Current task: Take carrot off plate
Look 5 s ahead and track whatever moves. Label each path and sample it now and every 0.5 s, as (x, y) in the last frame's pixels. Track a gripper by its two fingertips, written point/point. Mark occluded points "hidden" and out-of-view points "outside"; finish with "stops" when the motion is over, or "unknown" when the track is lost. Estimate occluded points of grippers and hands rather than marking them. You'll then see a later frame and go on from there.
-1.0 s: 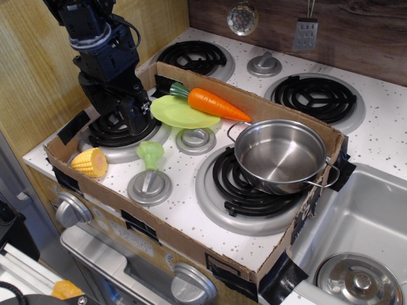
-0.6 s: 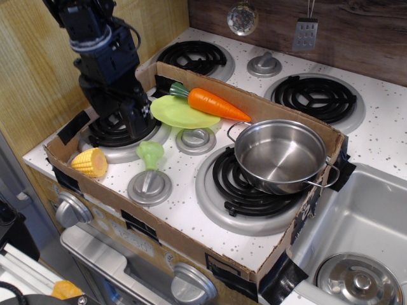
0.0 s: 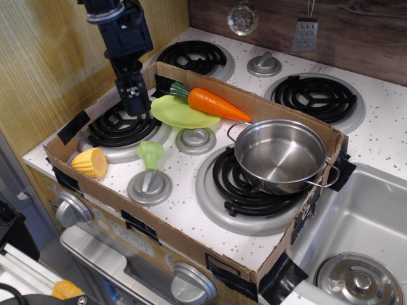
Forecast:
orange toy carrot: (210, 103) (210, 103) (210, 103) (210, 103) (211, 102) (217, 105) (227, 109) (215, 113) (205, 111) (190, 123) (174, 135)
black robot gripper: (137, 114)/(132, 91) (136, 96)/(151, 71) (163, 95)/(184, 70) (171, 101)/(189, 76) (178, 100)/(194, 76) (185, 112)/(200, 86) (195, 123)/(208, 95) (194, 122)/(203, 101) (186, 121)/(190, 102) (181, 138)/(171, 119) (176, 154)/(152, 137)

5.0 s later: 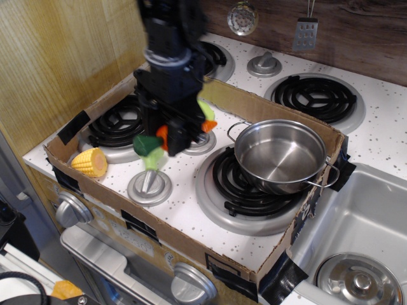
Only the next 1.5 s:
orange toy carrot: (174, 135) (185, 156) (188, 193) (184, 189)
black robot gripper: (176, 154)/(152, 137) (195, 177)/(164, 160) (199, 216)/(165, 201) (205, 222)/(156, 196)

